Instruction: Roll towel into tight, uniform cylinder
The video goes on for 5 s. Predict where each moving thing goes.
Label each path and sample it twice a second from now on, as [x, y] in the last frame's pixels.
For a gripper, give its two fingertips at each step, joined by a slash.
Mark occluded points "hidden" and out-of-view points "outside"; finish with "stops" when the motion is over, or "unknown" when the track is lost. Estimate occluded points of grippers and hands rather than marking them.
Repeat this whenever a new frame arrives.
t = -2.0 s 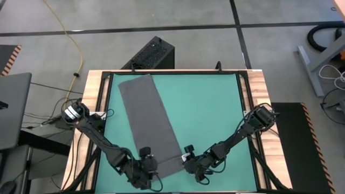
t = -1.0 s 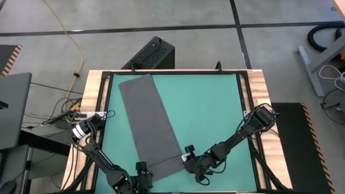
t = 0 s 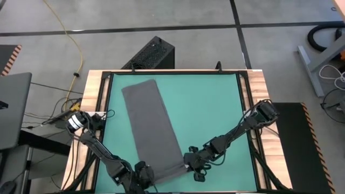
robot's left gripper: [150, 186]/[150, 186] [150, 189]/[150, 190] [148, 192]/[148, 193] [169, 180]/[168, 183] [178, 182]/[177, 184] [176, 179]/[176, 180] [173, 174]/[173, 174] [173, 173]/[173, 173] [174, 174]/[174, 174] [177, 176]/[177, 176] [176, 179]/[176, 179]
robot's right gripper: [190, 172]/[190, 171] [186, 168]/[186, 168] [184, 165]/[184, 164] [186, 167]/[186, 166] [185, 167]/[185, 166] [188, 170]/[188, 169] [187, 170]/[187, 168] [195, 168]/[195, 162] [191, 181]/[189, 175] [187, 174]/[185, 168] [187, 174]/[187, 172]

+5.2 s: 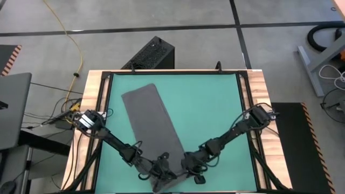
robot's left gripper: [177, 178]/[177, 178] [178, 181]/[178, 181] [176, 179]/[176, 179] [174, 178]/[174, 178] [172, 173]/[172, 173] [172, 172]/[172, 172] [173, 171]/[173, 171] [173, 171]/[173, 171] [173, 173]/[173, 173] [177, 174]/[177, 174] [180, 175]/[180, 175]
robot's right gripper: [190, 177]/[190, 176] [190, 175]/[190, 174] [188, 170]/[188, 169] [188, 171]/[188, 169] [190, 166]/[190, 163] [196, 158]/[195, 154] [193, 172]/[191, 168] [193, 172]/[189, 165] [189, 166]/[187, 162] [195, 172]/[195, 172] [193, 167]/[193, 166]

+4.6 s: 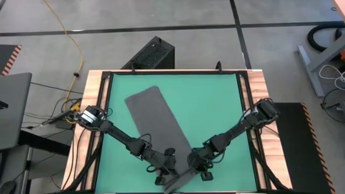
gray towel: [161, 137] [160, 135] [160, 135] [160, 134] [161, 133] [161, 131] [161, 130] [161, 128] stops
robot's right gripper: [196, 173]/[196, 173] [193, 166]/[193, 166] [193, 167]/[193, 165] [198, 164]/[196, 159] [193, 174]/[191, 168] [191, 168]/[190, 164] [194, 170]/[194, 169] [191, 162]/[191, 161] [191, 161]/[190, 157] [190, 158]/[189, 152] [196, 154]/[194, 147]

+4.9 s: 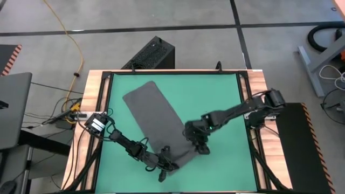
gray towel: [161, 126] [161, 126] [161, 126] [162, 129] [163, 132] [162, 132] [161, 133] [160, 134] [157, 137] [156, 140] [156, 140]
robot's left gripper: [176, 168]/[176, 168] [176, 168]/[176, 168] [176, 169]/[176, 169] [175, 173]/[175, 173] [174, 177]/[174, 177] [168, 175]/[168, 178] [165, 174]/[165, 182] [163, 172]/[164, 178] [160, 182]/[160, 182] [157, 185]/[157, 185] [155, 184]/[155, 184]
robot's right gripper: [195, 153]/[193, 146] [198, 157]/[194, 149] [198, 153]/[195, 146] [200, 160]/[199, 159] [199, 162]/[198, 161] [194, 164]/[194, 163] [193, 163]/[193, 162] [193, 163]/[193, 162] [191, 166]/[190, 165] [194, 169]/[191, 163] [163, 135]/[163, 129]

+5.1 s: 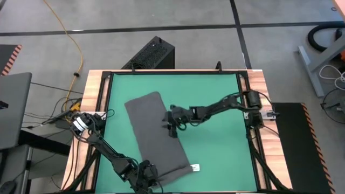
gray towel: [156, 140] [155, 133] [159, 129] [159, 130] [158, 134] [157, 136] [157, 136] [156, 138] [156, 138] [154, 134] [154, 134]
robot's left gripper: [154, 182]/[154, 182] [150, 176]/[150, 176] [152, 170]/[152, 171] [152, 175]/[152, 175] [153, 180]/[153, 180] [150, 182]/[150, 182] [151, 182]/[151, 182] [152, 183]/[152, 184] [151, 179]/[150, 184] [157, 174]/[156, 177] [159, 169]/[159, 169]
robot's right gripper: [162, 128]/[162, 122] [168, 119]/[170, 115] [168, 119]/[169, 115] [188, 156]/[187, 151] [187, 181]/[185, 176] [182, 176]/[180, 166] [183, 176]/[180, 167] [182, 173]/[182, 172] [180, 172]/[180, 171] [177, 167]/[178, 166] [178, 167]/[178, 166]

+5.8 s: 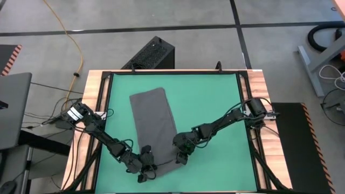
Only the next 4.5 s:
robot's right gripper: [176, 164]/[179, 159] [180, 157]/[182, 151] [179, 169]/[176, 161] [179, 168]/[177, 160] [178, 163]/[178, 160] [178, 165]/[178, 164] [177, 163]/[177, 162] [179, 167]/[179, 163] [185, 160]/[185, 155] [180, 176]/[178, 169]

